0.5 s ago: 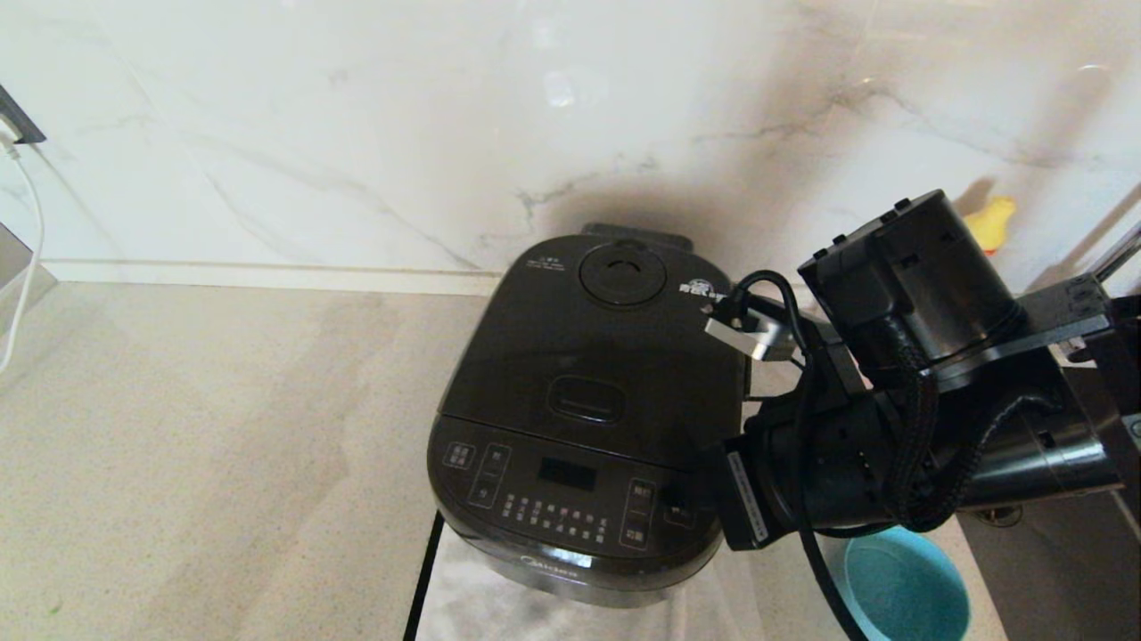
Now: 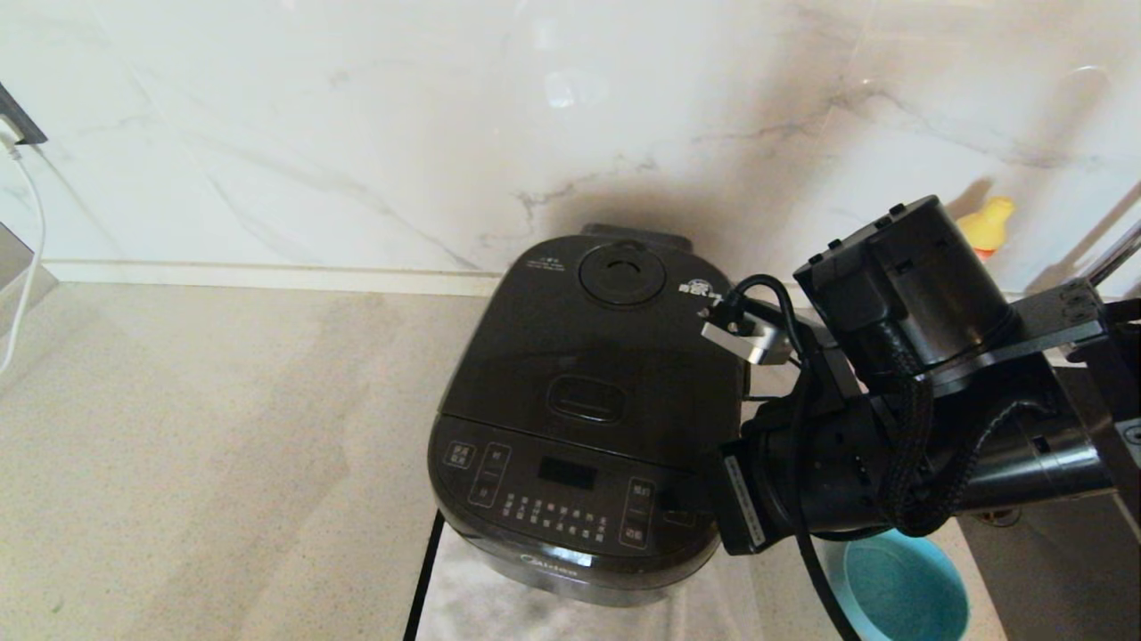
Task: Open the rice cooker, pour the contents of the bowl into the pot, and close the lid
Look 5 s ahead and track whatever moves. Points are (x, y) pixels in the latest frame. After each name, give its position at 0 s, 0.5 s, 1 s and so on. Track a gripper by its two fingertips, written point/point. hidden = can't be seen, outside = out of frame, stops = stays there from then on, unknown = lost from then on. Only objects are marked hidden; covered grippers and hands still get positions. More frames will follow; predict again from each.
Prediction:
robot's right gripper: (670, 492)/(672, 492) (673, 507)/(674, 507) (679, 513)/(680, 512) (679, 508)/(681, 508) (690, 451)/(692, 450) (772, 353)/(774, 353) (955, 381)/(957, 381) outside outside outside outside

